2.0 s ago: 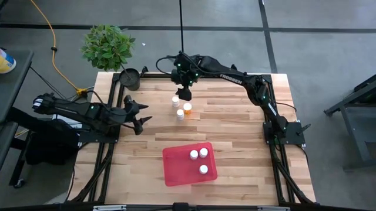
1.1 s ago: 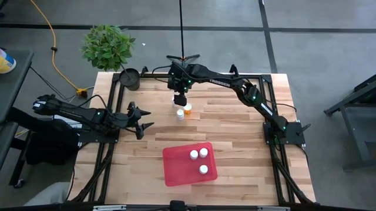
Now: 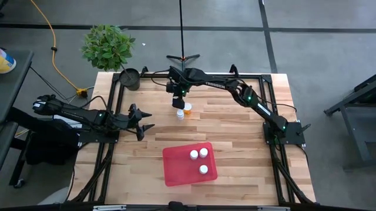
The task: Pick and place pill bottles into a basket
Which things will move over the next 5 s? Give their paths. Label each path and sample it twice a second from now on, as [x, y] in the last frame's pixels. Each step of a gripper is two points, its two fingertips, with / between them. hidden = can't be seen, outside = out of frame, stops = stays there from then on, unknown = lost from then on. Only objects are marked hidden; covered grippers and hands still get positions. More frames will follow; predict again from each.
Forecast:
white pill bottle: hidden hidden hidden hidden hidden [176, 96] [177, 115] [178, 143] [179, 158] hidden hidden
robot's right gripper: [173, 105]/[173, 98] [174, 107]/[174, 101] [175, 109]/[175, 103] [175, 108]/[175, 104] [173, 104]/[173, 99] [174, 98]/[174, 93] [176, 118]/[175, 113] [177, 147]/[176, 141] [179, 169]/[178, 163] [184, 172]/[183, 166] [185, 173]/[185, 167]

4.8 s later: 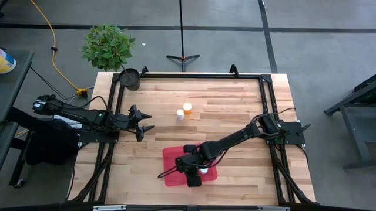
robot's right gripper: [186, 173]/[185, 167] [187, 177]/[186, 167] [185, 175]/[183, 165] [176, 160]/[174, 149] [176, 133]/[176, 123] [179, 116]/[179, 107] [178, 114]/[179, 104] [179, 117]/[180, 106] [178, 121]/[180, 110] [179, 123]/[180, 113] [179, 124]/[179, 117]

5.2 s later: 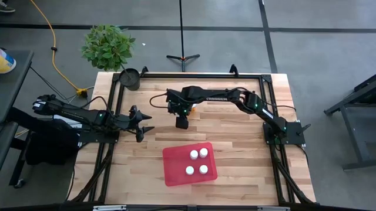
white pill bottle: [180, 114] hidden hidden hidden [175, 162] hidden hidden hidden hidden hidden [179, 173]
robot's right gripper: [179, 123]/[179, 118] [177, 121]/[177, 115] [178, 135]/[178, 129] [177, 154]/[176, 148] [173, 169]/[173, 162] [173, 171]/[173, 164] [177, 170]/[177, 163] [179, 174]/[178, 167] [179, 176]/[178, 169] [180, 176]/[179, 167] [181, 177]/[180, 165]

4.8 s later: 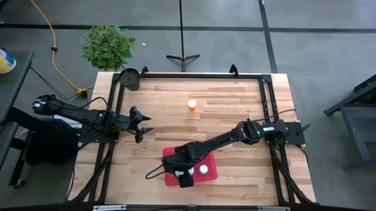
robot's right gripper: [181, 178]/[180, 167] [180, 173]/[178, 161] [175, 141]/[176, 130] [181, 117]/[183, 106] [189, 105]/[192, 95] [189, 104]/[195, 92] [189, 107]/[194, 95] [191, 110]/[196, 99] [192, 108]/[194, 102] [191, 107]/[193, 101] [184, 112]/[186, 106]

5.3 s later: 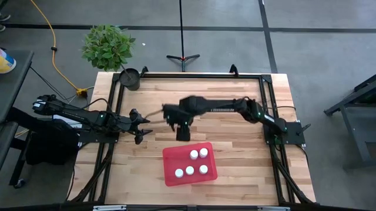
robot's right gripper: [181, 130]/[182, 124] [179, 156]/[179, 148] [177, 163]/[178, 155] [180, 161]/[181, 154] [181, 159]/[182, 152] [181, 160]/[183, 153] [181, 163]/[182, 155] [177, 163]/[177, 153] [177, 163]/[178, 153] [173, 151]/[172, 140] [175, 136]/[174, 127]

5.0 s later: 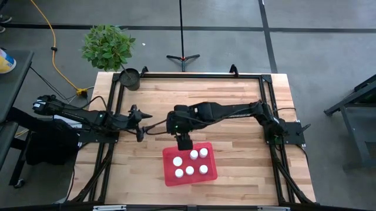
robot's left gripper: [152, 117]/[155, 127] [149, 113]/[152, 123] [146, 113]/[148, 124] [145, 113]/[147, 123] [145, 112]/[147, 122] [145, 112]/[147, 122] [145, 112]/[147, 122] [145, 111]/[147, 122] [146, 112]/[148, 123] [149, 119]/[147, 131] [149, 121]/[147, 133]
robot's right gripper: [175, 136]/[174, 127] [177, 123]/[177, 122] [180, 117]/[180, 115] [209, 107]/[209, 105] [230, 113]/[229, 111] [234, 121]/[234, 119] [236, 125]/[235, 123] [239, 126]/[239, 124] [238, 128]/[238, 126] stops

